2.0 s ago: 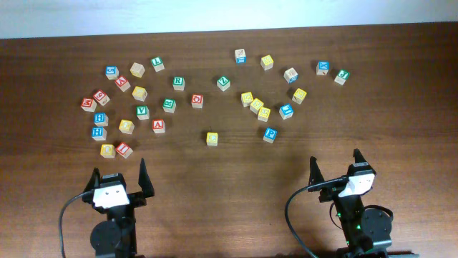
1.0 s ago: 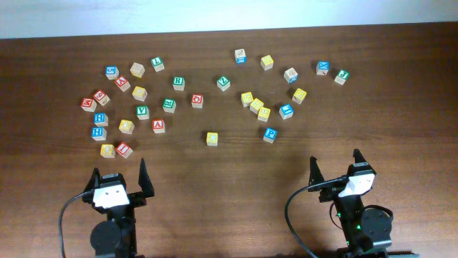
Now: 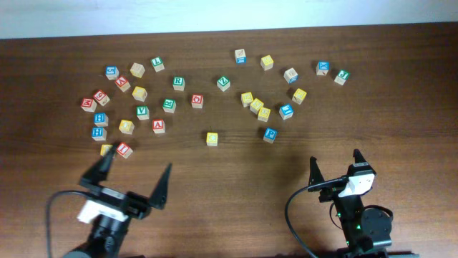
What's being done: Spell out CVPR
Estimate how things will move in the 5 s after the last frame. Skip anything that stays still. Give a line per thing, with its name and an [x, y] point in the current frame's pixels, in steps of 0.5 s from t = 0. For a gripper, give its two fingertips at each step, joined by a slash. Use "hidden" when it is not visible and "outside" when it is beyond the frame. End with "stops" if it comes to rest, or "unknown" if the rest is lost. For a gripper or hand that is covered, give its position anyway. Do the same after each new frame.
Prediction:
yellow C block: [212, 139] [212, 139] [212, 139] hidden hidden hidden hidden hidden [185, 156] hidden hidden
robot's left gripper: [115, 144]/[163, 161] [146, 120]/[180, 126] [191, 143]/[223, 144] [198, 140]/[227, 141] [204, 137]/[219, 137] [206, 138]/[217, 138] [205, 139]/[216, 139] [206, 140]/[214, 140] [179, 155]/[186, 154] [171, 156]/[179, 155] [170, 156]/[182, 155]

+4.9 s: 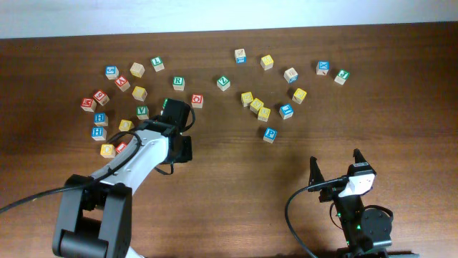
robot's left gripper: [170, 156]/[182, 155] [171, 161]/[181, 160] [174, 157]/[181, 156] [173, 155]/[183, 154] [166, 132]/[184, 131] [123, 104]/[141, 98] [132, 110]/[148, 107] [136, 112]/[149, 110] [139, 110]/[145, 110] [156, 109]/[161, 108] [194, 149]/[199, 148]

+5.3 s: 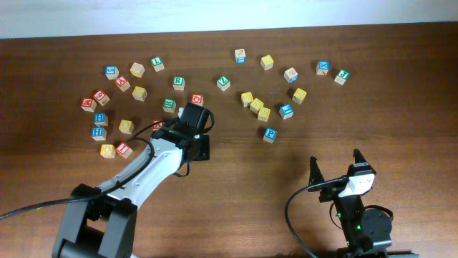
blue P block: [270, 135] [270, 135] [270, 135] [270, 135] [270, 135] [270, 135] hidden hidden hidden [243, 146] hidden
robot's left gripper: [192, 149]/[198, 149] [192, 151]/[198, 151] [189, 151]/[199, 151] [168, 115]/[189, 112] [109, 123]/[145, 108] stops
robot's right gripper: [313, 158]/[349, 152] [313, 158]/[349, 152] [313, 158]/[349, 152] [313, 158]/[349, 152] [313, 167]/[349, 144] [281, 101]/[309, 92] [257, 134]/[277, 140] [261, 132]/[276, 137] [264, 132]/[271, 134] [236, 145]/[243, 144] [213, 148]/[220, 148]

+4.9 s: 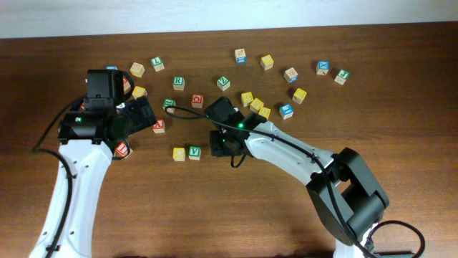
robot's left gripper: [109, 127]/[145, 112] [96, 132]/[129, 112] [96, 132]/[129, 112] [95, 133]/[128, 112] [69, 158]/[97, 129] stops
robot's right gripper: [218, 148]/[225, 147] [212, 150]/[219, 149] [212, 154]/[225, 153] [186, 102]/[212, 89] [157, 110]/[171, 88] [165, 117]/[175, 100] [164, 115]/[173, 101] [167, 112]/[171, 105] [168, 108]/[178, 96] [167, 110]/[176, 100] [176, 111]/[182, 107]

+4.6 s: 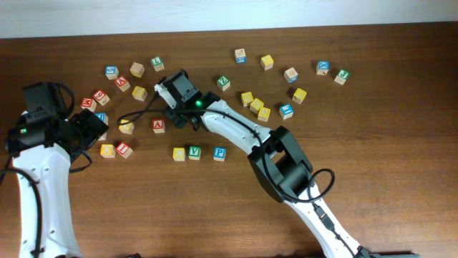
robot's left gripper: [69, 158]/[97, 129] [69, 157]/[97, 129] [70, 157]/[98, 128] [70, 157]/[98, 128] [70, 157]/[98, 128] [70, 157]/[98, 128] [70, 157]/[98, 128] [72, 157]/[99, 128] [77, 154]/[104, 125] [78, 154]/[104, 125] [119, 140]/[127, 135]
robot's right gripper: [170, 114]/[178, 105] [179, 104]/[184, 100] [243, 132]/[247, 132] [238, 155]/[251, 157] [251, 151]/[273, 136] [243, 158]/[254, 147] [248, 158]/[257, 156] [248, 159]/[255, 159] [248, 160]/[260, 160] [248, 156]/[256, 155] [250, 138]/[268, 136]

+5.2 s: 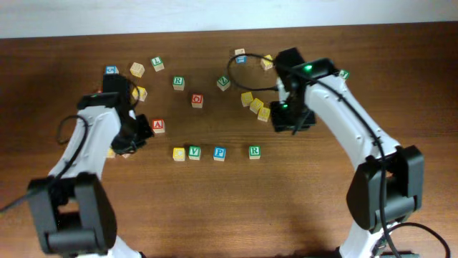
yellow C block: [179, 154] [180, 154] [187, 156] [197, 156] [207, 156] [212, 156] [213, 156] [214, 156] [214, 156] hidden hidden
green V block: [195, 153] [195, 153] [197, 153] [207, 153] [217, 153] [223, 153] [224, 153] [225, 153] [225, 153] [225, 153] hidden
blue P block: [220, 153] [220, 153] [220, 153] [224, 153] [228, 153] [233, 153] stops
robot's left gripper: [143, 145]/[143, 145] [171, 153]/[171, 153] [179, 157]/[179, 157] [189, 156]/[189, 156] [200, 156]/[200, 156] [204, 155]/[204, 155] [206, 154]/[206, 154] [206, 153]/[206, 153] [184, 155]/[184, 155] [213, 172]/[213, 172] [215, 169]/[215, 169]
robot's right gripper: [279, 130]/[291, 129] [287, 148]/[293, 148] [272, 153]/[278, 154] [269, 149]/[275, 149] [263, 151]/[269, 152] [260, 152]/[266, 153] [253, 154]/[259, 154] [254, 154]/[259, 154] [259, 153]/[265, 153] [277, 143]/[284, 145] [277, 142]/[284, 144]

